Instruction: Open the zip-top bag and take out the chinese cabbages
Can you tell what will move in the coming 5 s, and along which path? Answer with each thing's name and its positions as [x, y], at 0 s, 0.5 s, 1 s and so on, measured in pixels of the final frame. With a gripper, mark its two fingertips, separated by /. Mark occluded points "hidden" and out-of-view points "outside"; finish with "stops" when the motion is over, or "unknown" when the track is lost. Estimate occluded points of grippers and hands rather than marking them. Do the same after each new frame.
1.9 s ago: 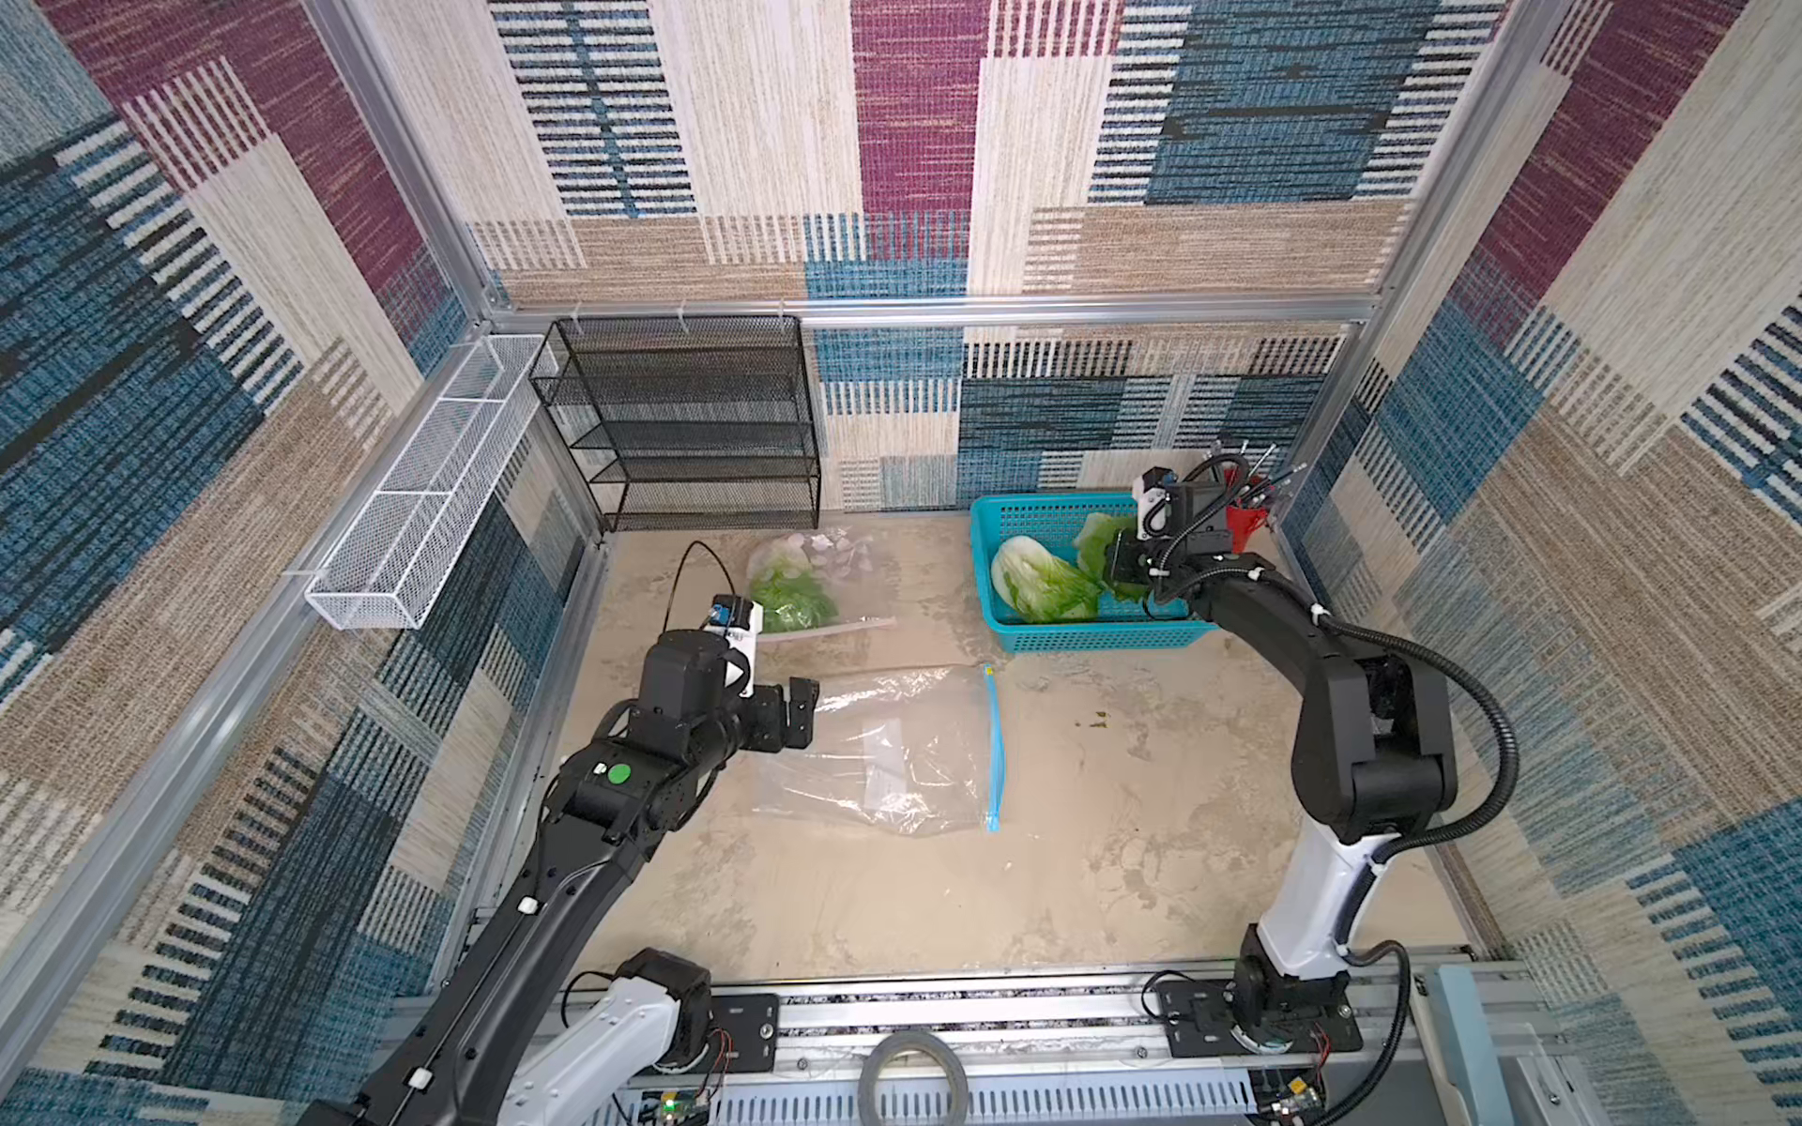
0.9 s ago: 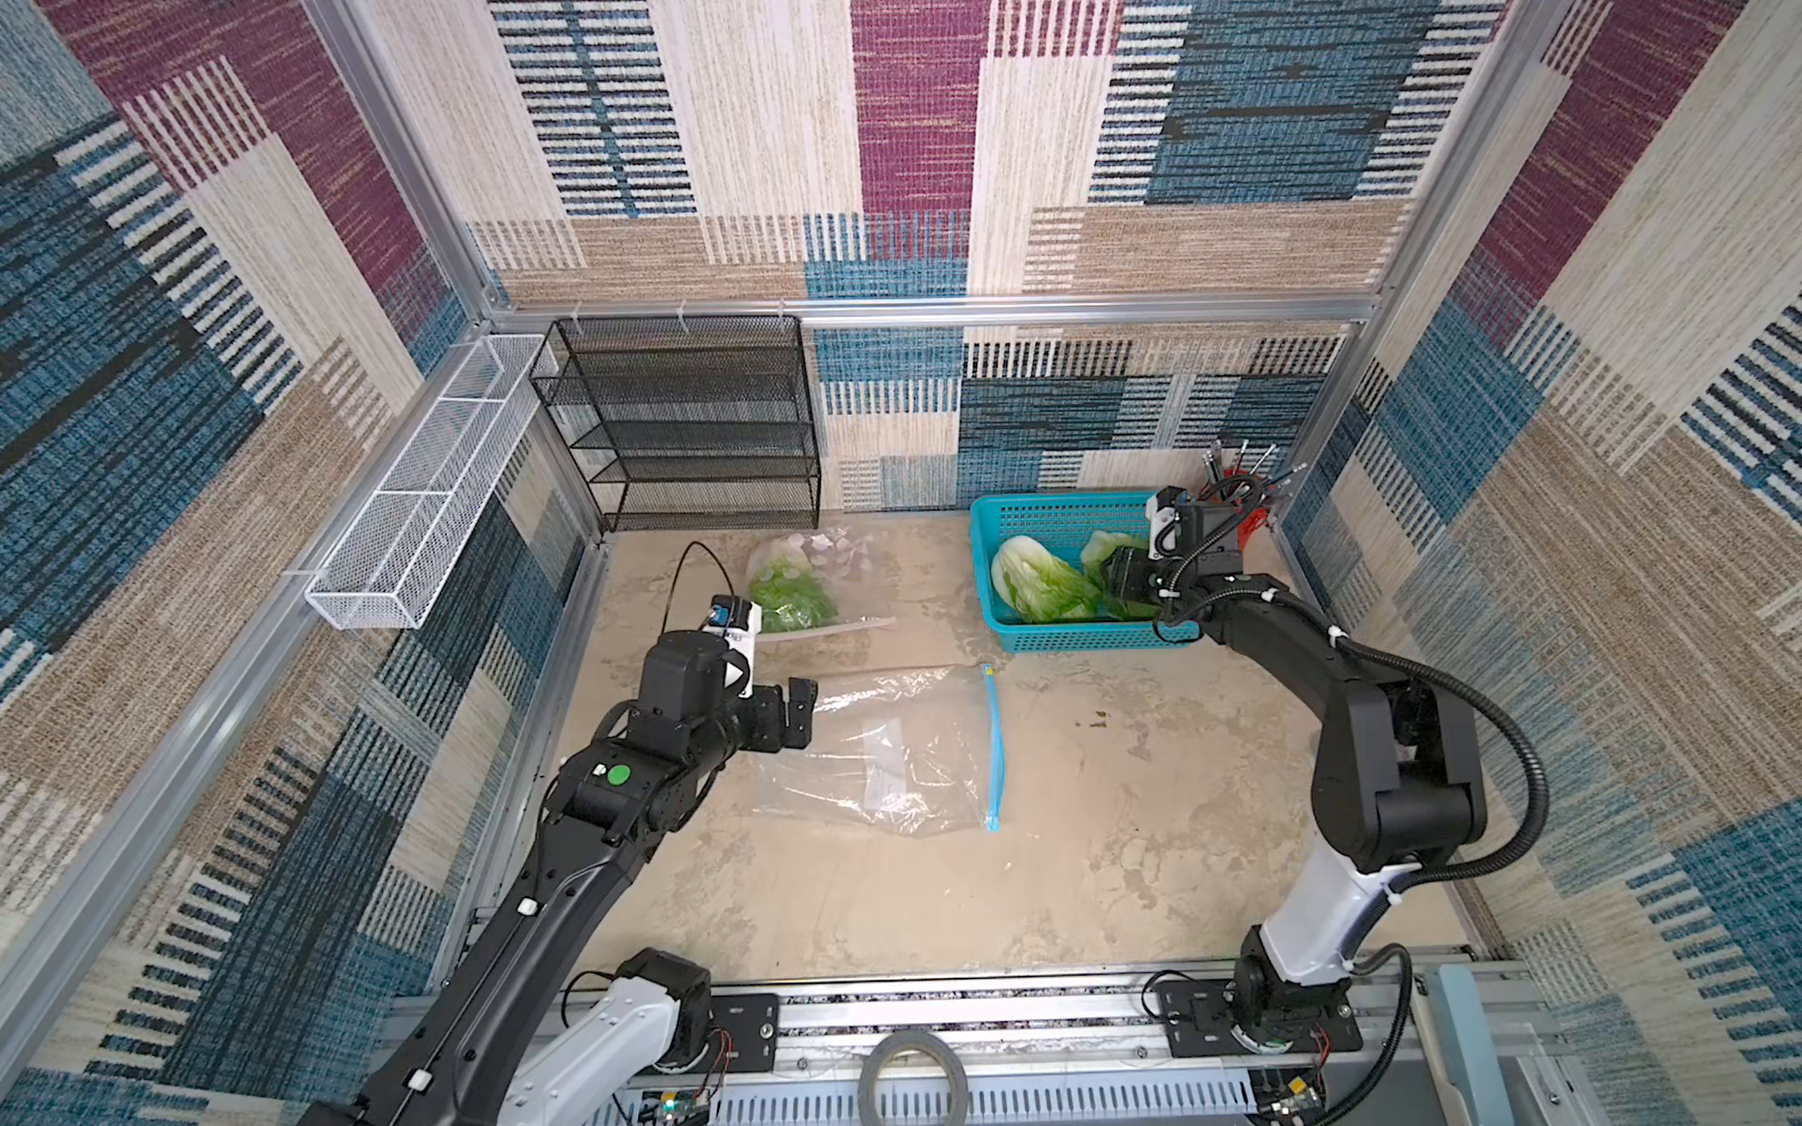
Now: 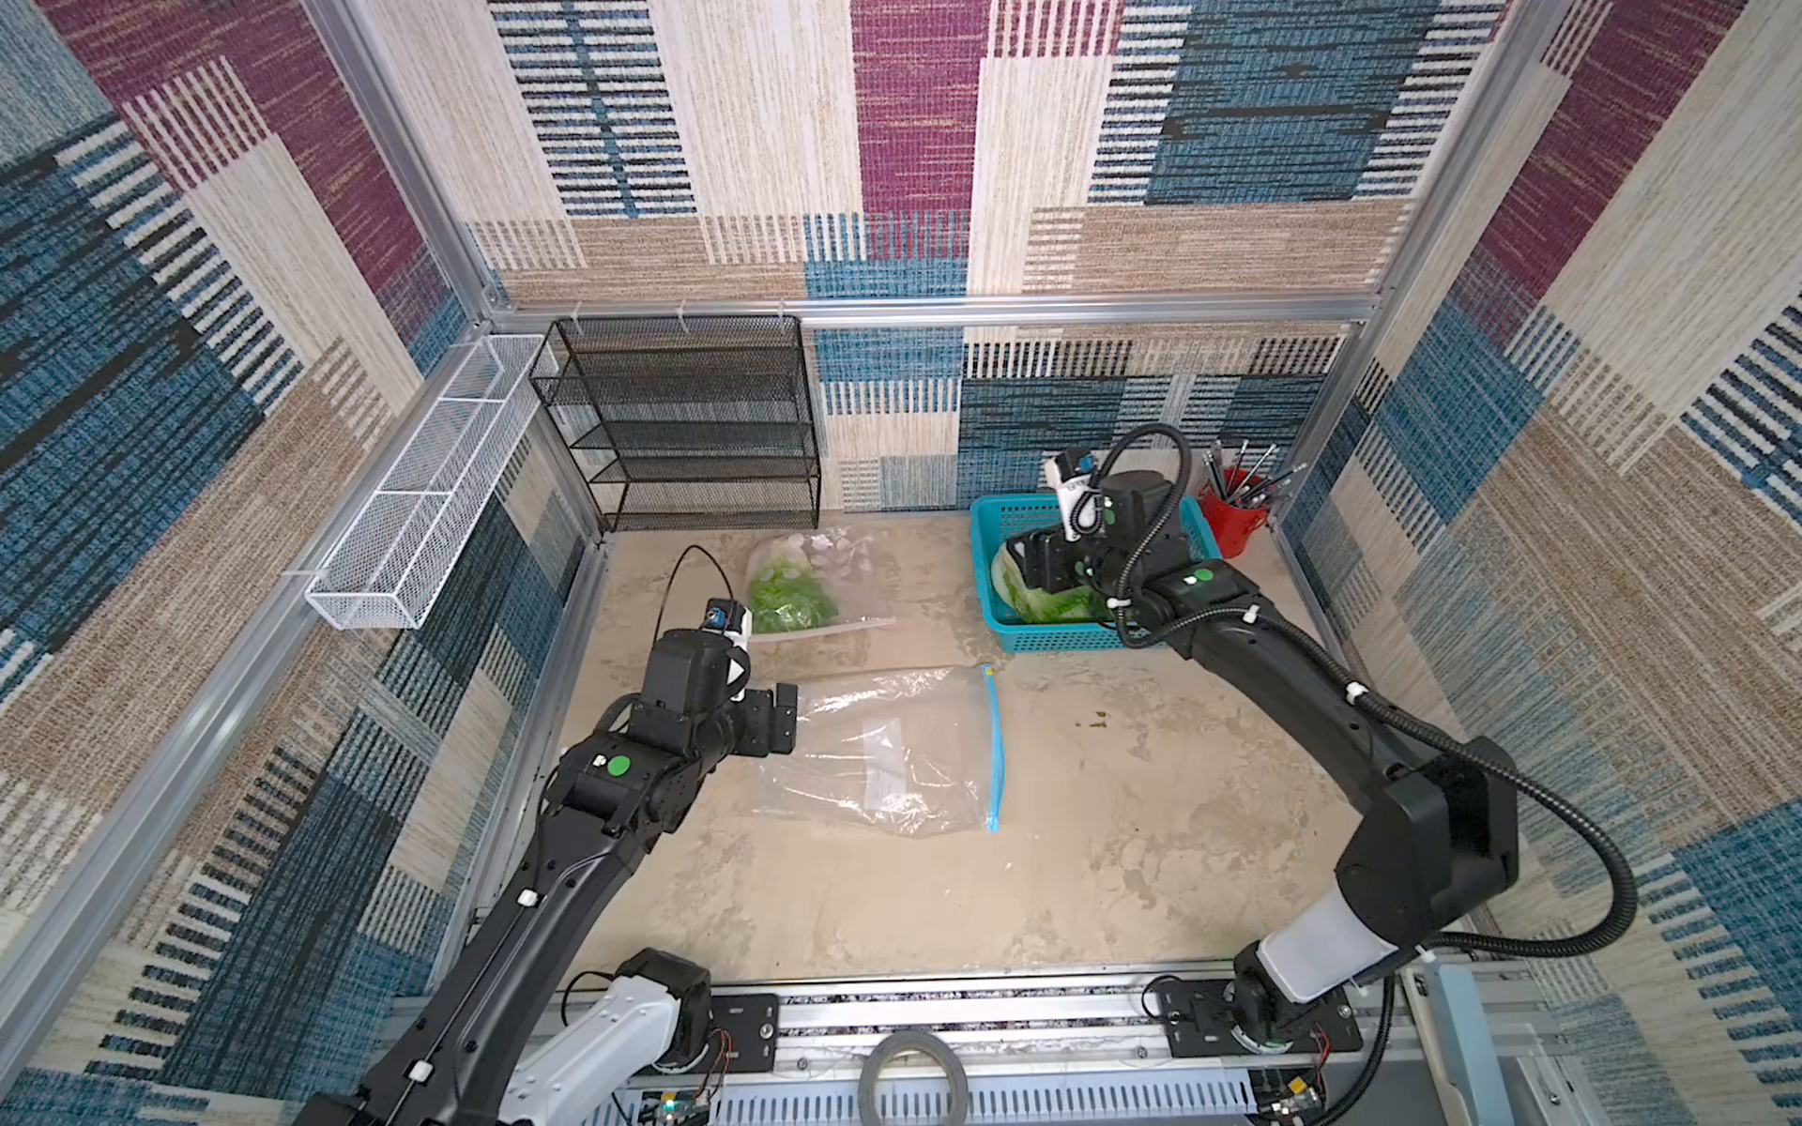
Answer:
dotted zip-top bag with pink zipper: [819, 583] [816, 584] [810, 586] [808, 586] [808, 586] [807, 584] [805, 580] [811, 577] [815, 564] [825, 570] [858, 656]
bagged chinese cabbage: [791, 594] [790, 594] [787, 594] [785, 594] [785, 594] [785, 593] [787, 588] [802, 583] [820, 567] [833, 571] [870, 657]
robot's left gripper: [714, 689]/[792, 696] [695, 697]/[769, 703] [678, 698]/[753, 698] [675, 696]/[749, 693] [676, 697]/[750, 692] [674, 695]/[748, 689] [677, 695]/[749, 690] [684, 695]/[740, 691] [691, 691]/[733, 688] [693, 681]/[730, 681] [721, 673]/[754, 680]
robot's right gripper: [1009, 543]/[1056, 530] [870, 595]/[907, 560] [827, 644]/[857, 595] [834, 658]/[857, 602] [834, 656]/[852, 600] [846, 622]/[851, 607] [841, 588]/[842, 586] [845, 546]/[846, 545] [852, 507]/[853, 505] [869, 504]/[870, 502] [907, 587]/[909, 585]

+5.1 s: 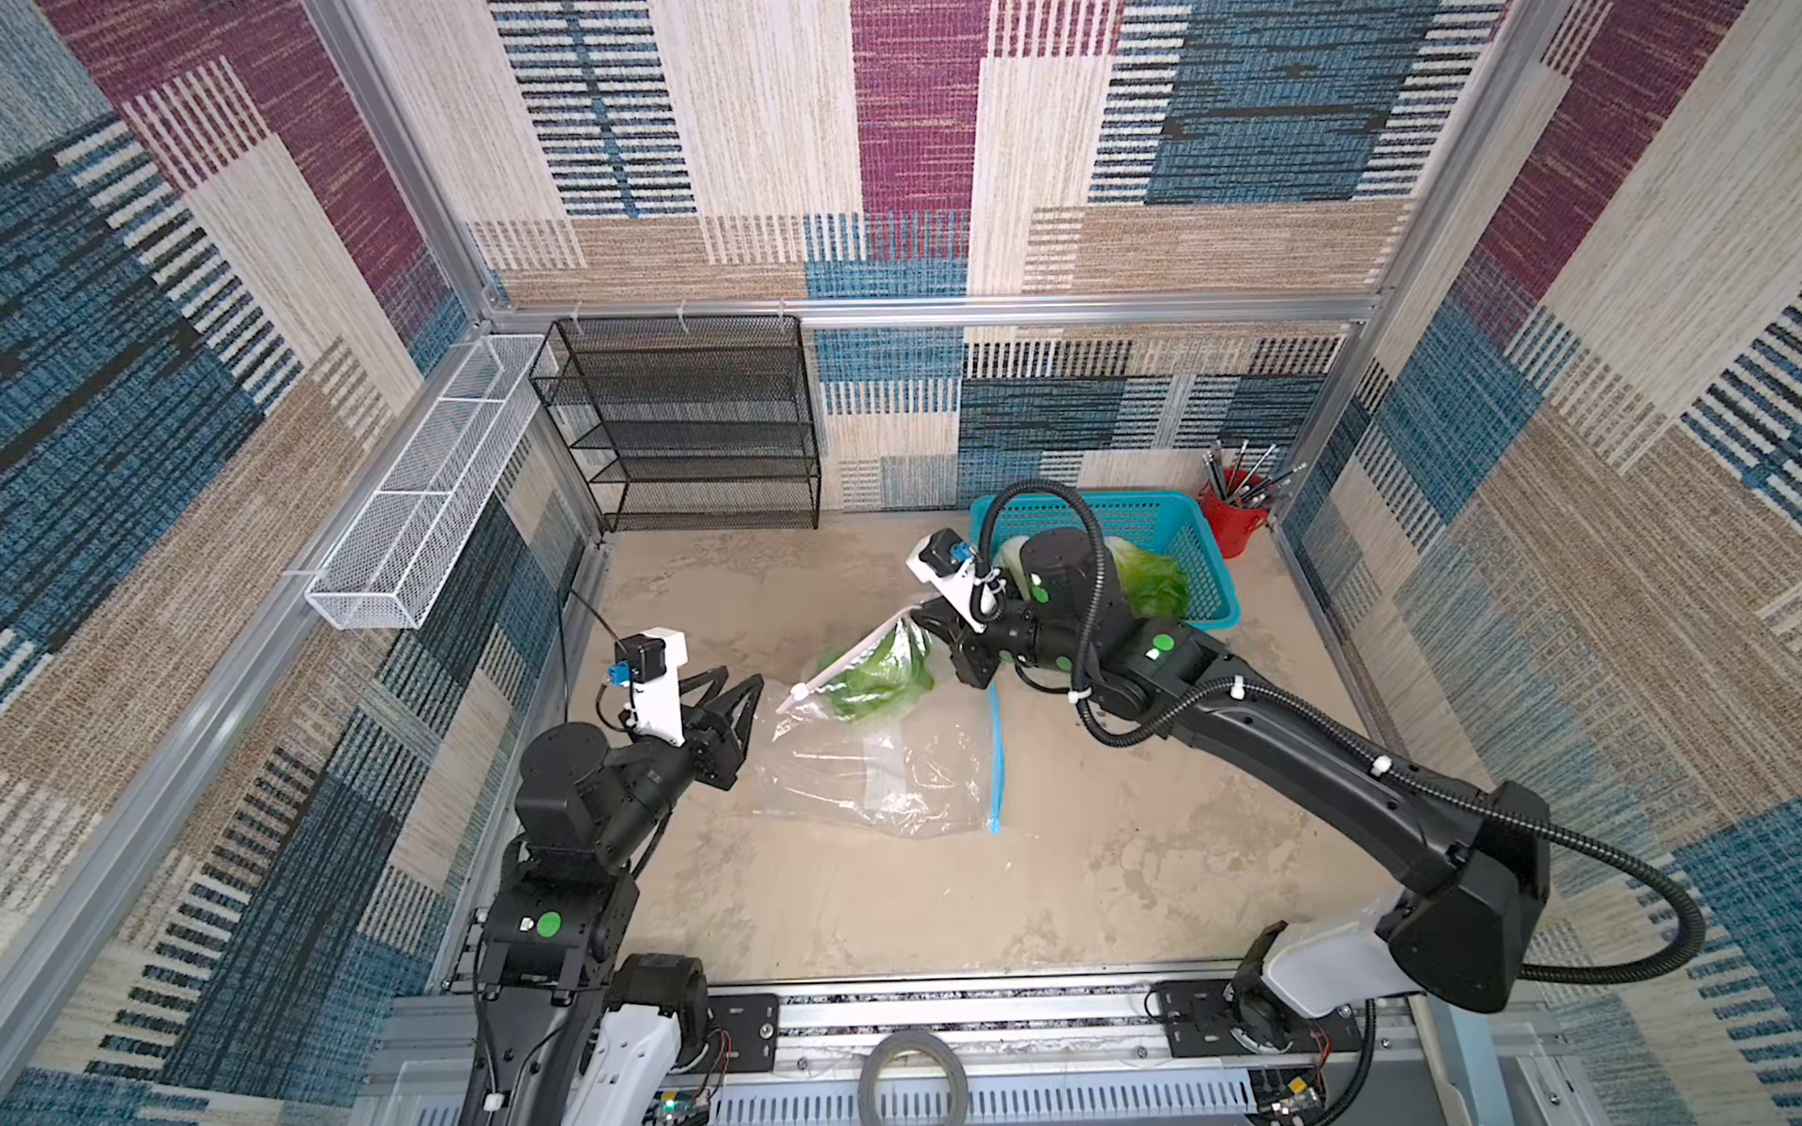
dotted zip-top bag with pink zipper: [862, 678] [881, 752] [898, 748] [908, 746] [909, 746] [909, 746] [909, 746] [912, 752] stops
bagged chinese cabbage: [876, 678] [893, 752] [909, 746] [918, 743] stops
robot's left gripper: [726, 670]/[759, 678] [750, 632]/[776, 641] [778, 665]/[799, 675] [811, 706]/[830, 716] [826, 727]/[842, 735] [837, 739]/[846, 743] stops
robot's right gripper: [911, 616]/[913, 614] [928, 698]/[929, 697] [952, 705]/[954, 703] [958, 706]/[959, 705] [960, 707]/[961, 705] [960, 706]/[961, 705] [959, 708]/[960, 707] [932, 698]/[970, 647] [895, 703]/[902, 655] [870, 705]/[866, 680] [851, 718]/[847, 700]

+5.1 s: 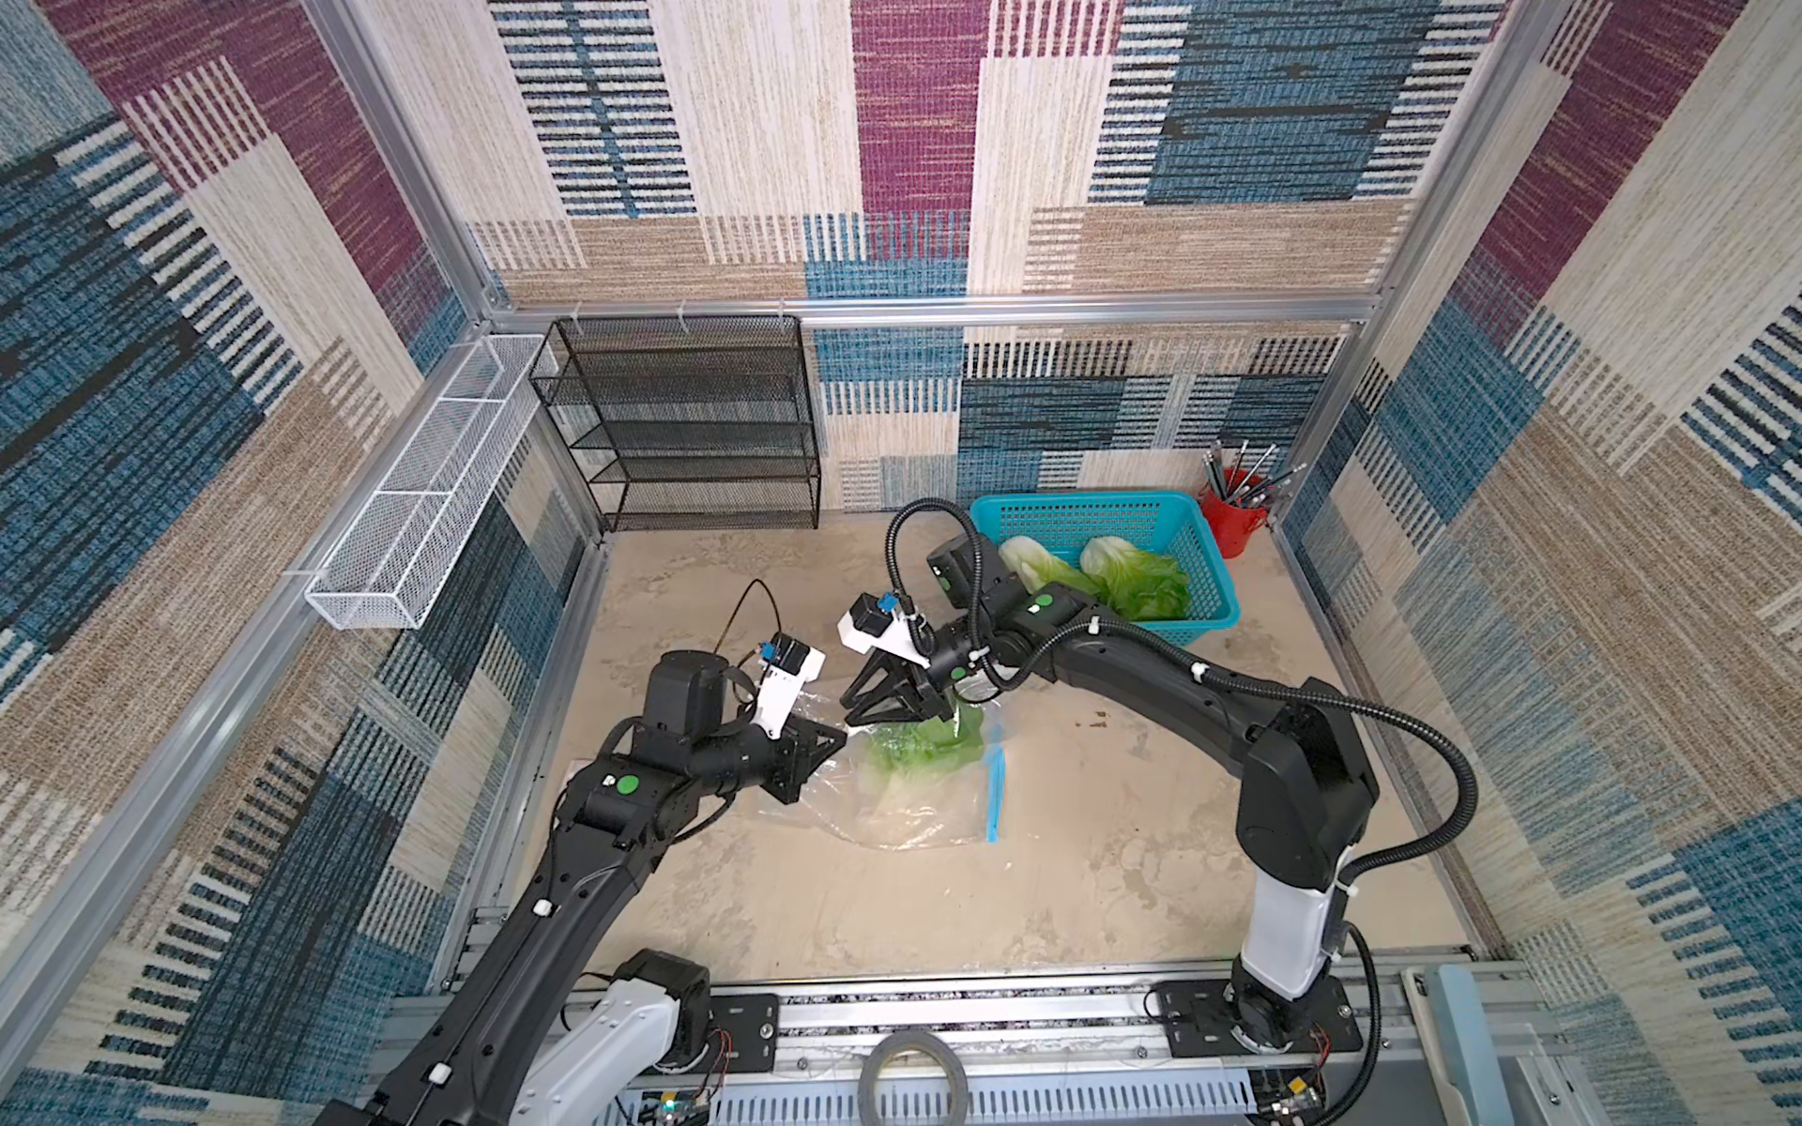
robot's left gripper: [844, 738]/[845, 739] [842, 736]/[843, 737] [838, 734]/[839, 734] [826, 729]/[827, 729] [819, 724]/[820, 725] [812, 719]/[812, 720] stops
robot's right gripper: [848, 721]/[844, 703] [848, 729]/[845, 716] [853, 724]/[852, 719] [875, 713]/[875, 708] [905, 710]/[905, 704] [925, 707]/[926, 702] [955, 702]/[956, 697] [980, 700]/[982, 695] [999, 699]/[1001, 694] [1005, 695]/[1007, 690] [979, 686]/[980, 681]

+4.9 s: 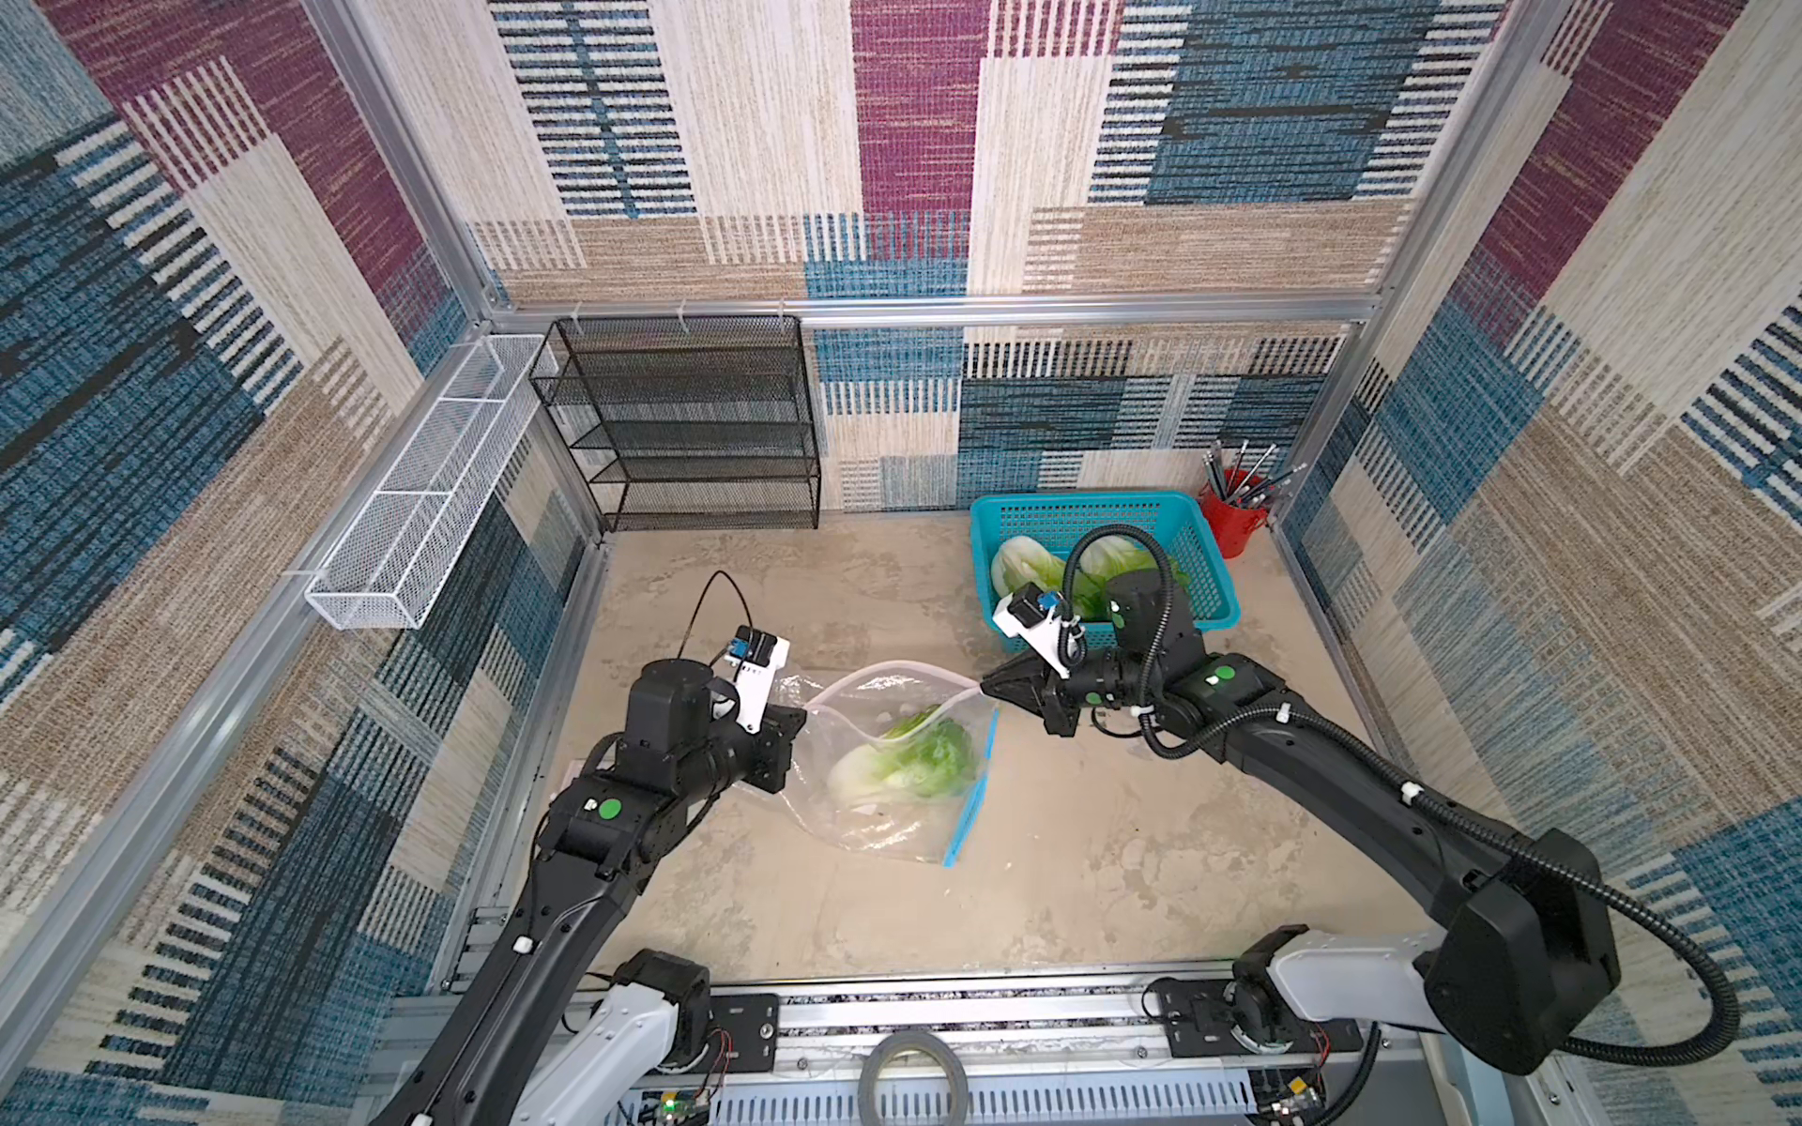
dotted zip-top bag with pink zipper: [893, 754] [898, 749] [898, 749] [898, 749] [898, 750] [898, 752] [898, 752] [897, 752] [887, 730] [866, 702] [819, 710]
bagged chinese cabbage: [904, 760] [912, 754] [909, 754] [909, 754] [909, 754] [909, 754] [909, 754] [908, 754] [892, 730] [865, 703] [810, 729]
robot's left gripper: [803, 716]/[804, 716] [818, 721]/[818, 722] [805, 716]/[827, 725] [766, 690]/[823, 712] [795, 642]/[846, 665] [819, 655]/[857, 671] [845, 673]/[860, 679] [859, 683]/[865, 686] [862, 680]/[863, 680] [860, 639]/[861, 640] [768, 605]/[769, 605]
robot's right gripper: [982, 687]/[984, 683] [967, 680]/[968, 675] [965, 679]/[966, 674] [965, 679]/[966, 675] [964, 684]/[965, 679] [965, 688]/[966, 683] [964, 690]/[965, 686] [963, 691]/[965, 686] [964, 695]/[973, 664] [1003, 657]/[1049, 597] [1012, 649]/[1065, 594]

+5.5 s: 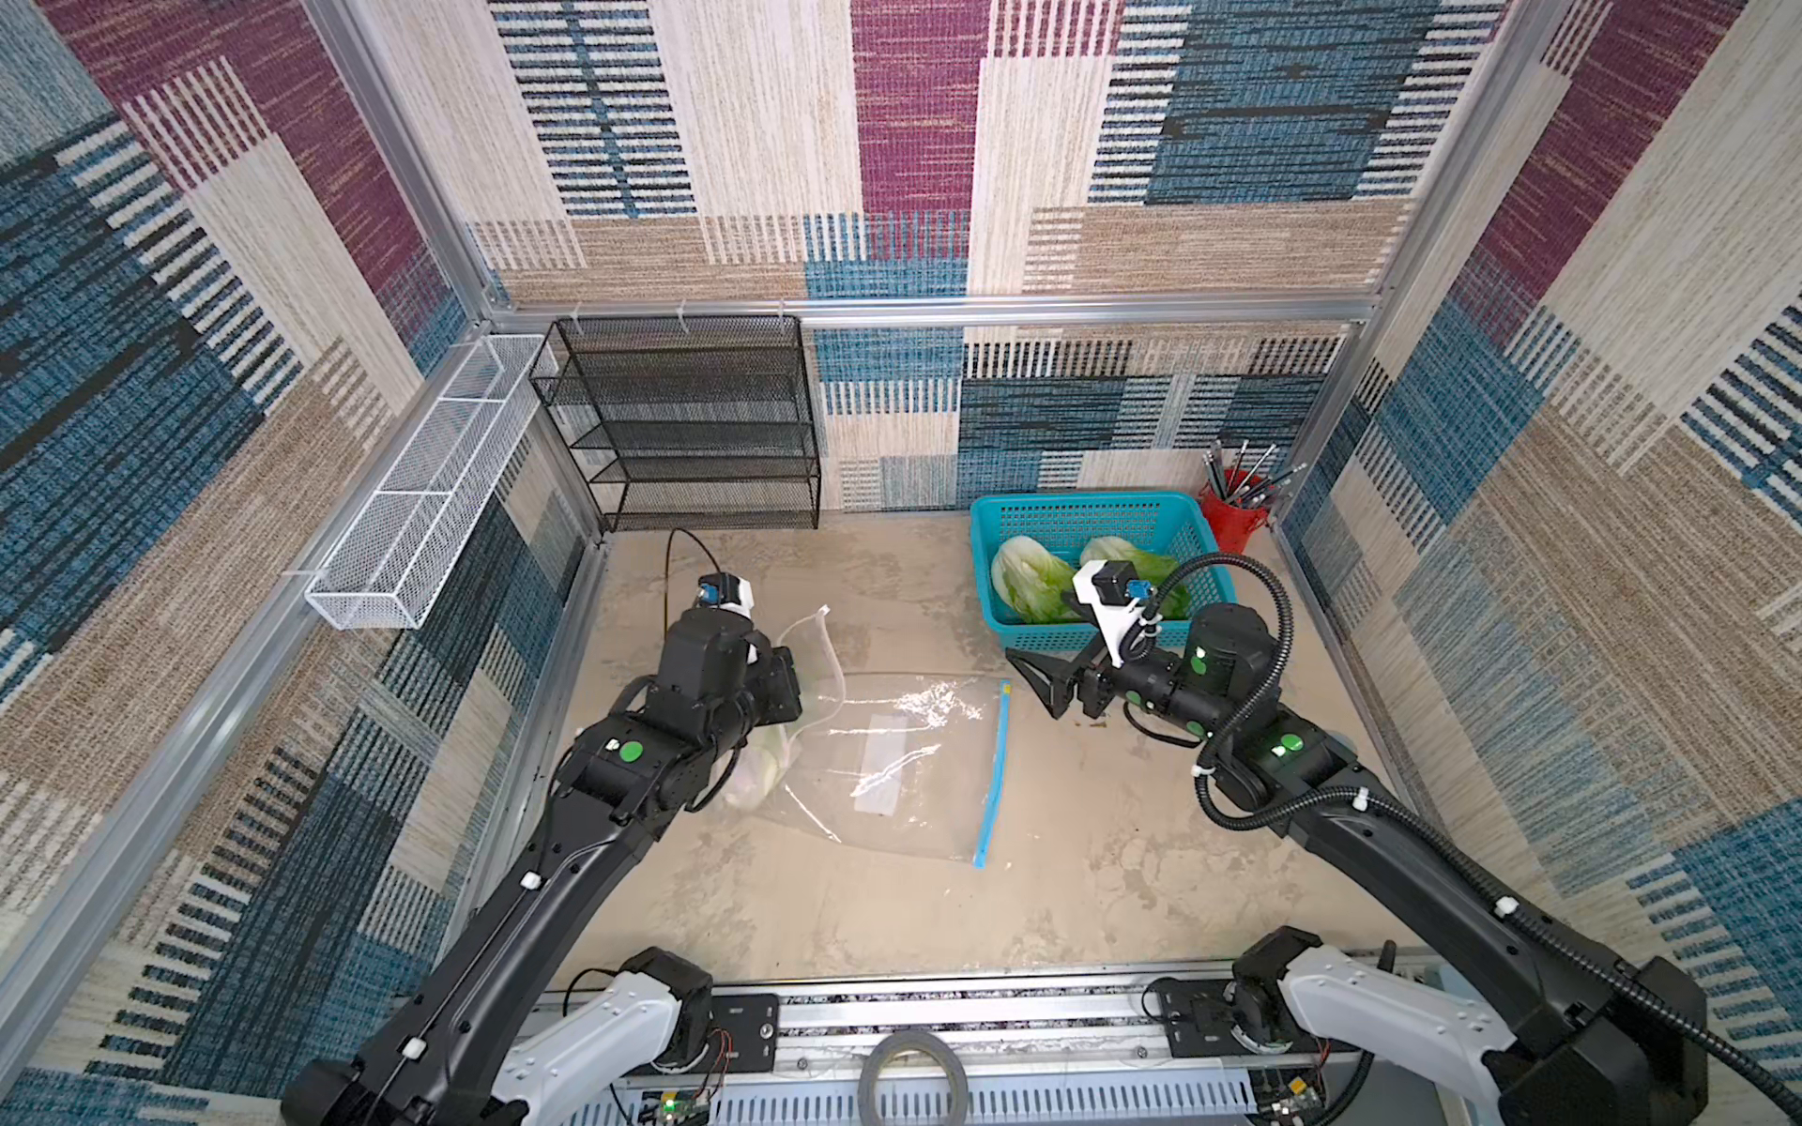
dotted zip-top bag with pink zipper: [771, 718] [806, 723] [816, 726] stops
bagged chinese cabbage: [755, 754] [784, 749] [785, 746] [785, 746] [785, 743] [785, 743] [787, 743] [796, 740] [803, 737] [805, 732] [827, 732]
clear zip-top bag with blue zipper: [881, 763] [908, 752] [912, 752] [921, 763] stops
robot's left gripper: [782, 662]/[783, 662] [850, 677]/[850, 677] [873, 686]/[874, 685] [844, 679]/[869, 675] [726, 675]/[756, 664] [721, 735]/[747, 714] [724, 759]/[745, 735] [739, 739]/[756, 715] [760, 714]/[761, 713] [742, 691]/[743, 691] [736, 689]/[736, 689]
robot's right gripper: [1007, 652]/[1059, 598] [979, 673]/[1013, 629] [949, 679]/[963, 653] [907, 683]/[918, 656] [874, 674]/[885, 659] [856, 684]/[866, 672] [856, 690]/[860, 686] [857, 694]/[858, 693] [857, 695]/[858, 694] [863, 702]/[863, 702] [894, 723]/[895, 722]

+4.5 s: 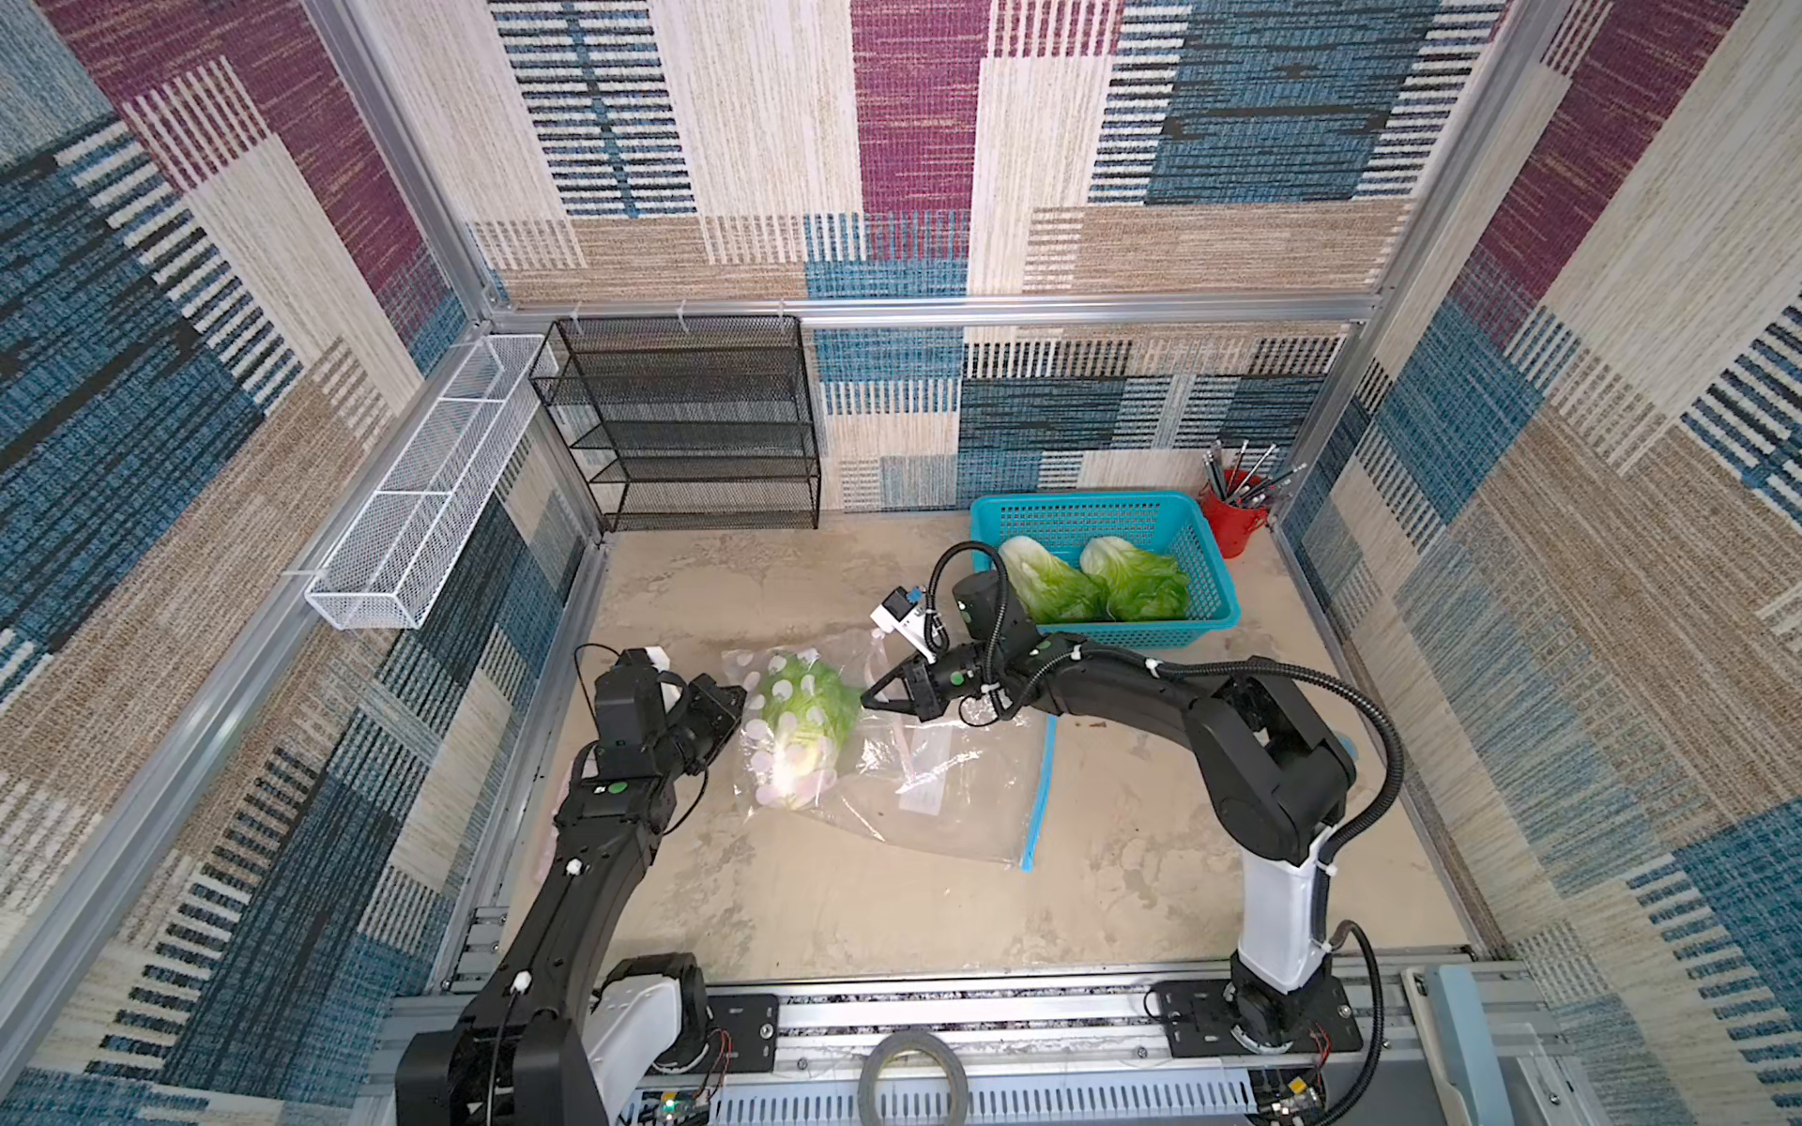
dotted zip-top bag with pink zipper: [814, 726] [824, 731] [841, 735] [849, 736] [850, 737] [853, 739] [856, 740] [856, 742] [858, 743] [863, 745] [873, 746]
bagged chinese cabbage: [805, 732] [827, 732] [852, 732] [860, 735] stops
robot's left gripper: [742, 691]/[743, 691] [736, 689]/[736, 689] [756, 696]/[756, 695] [769, 713]/[769, 712] [764, 712]/[764, 711] [767, 720]/[767, 719] [769, 722]/[769, 722] [775, 725]/[775, 724] [780, 733]/[780, 732] [806, 742]/[807, 742] [841, 739]/[842, 739]
robot's right gripper: [863, 702]/[863, 702] [894, 723]/[895, 722] [923, 716]/[924, 716] [930, 723]/[931, 722] [948, 703]/[960, 697] [953, 716]/[957, 715] [935, 718]/[939, 717] [923, 733]/[930, 733] [915, 747]/[920, 748] [899, 750]/[912, 751] [889, 744]/[908, 746]

